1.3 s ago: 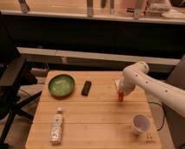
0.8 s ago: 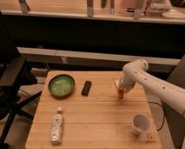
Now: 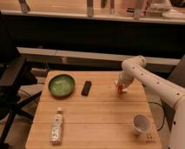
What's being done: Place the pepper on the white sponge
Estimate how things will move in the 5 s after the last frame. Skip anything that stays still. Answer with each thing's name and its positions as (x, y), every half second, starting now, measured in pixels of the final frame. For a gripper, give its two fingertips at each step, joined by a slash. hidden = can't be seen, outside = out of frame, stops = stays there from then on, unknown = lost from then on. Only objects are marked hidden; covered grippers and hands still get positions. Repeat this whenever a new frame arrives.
red pepper: (120, 89) (119, 88) (119, 87) (120, 87) (120, 87) (121, 88) (121, 88) (122, 88) stops

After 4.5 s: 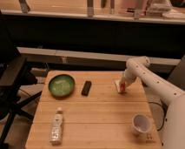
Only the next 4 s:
robot's right gripper: (124, 88)/(121, 87) (124, 88)/(122, 87) (126, 88)/(121, 86) (127, 88)/(121, 86) (128, 88)/(120, 86) stops

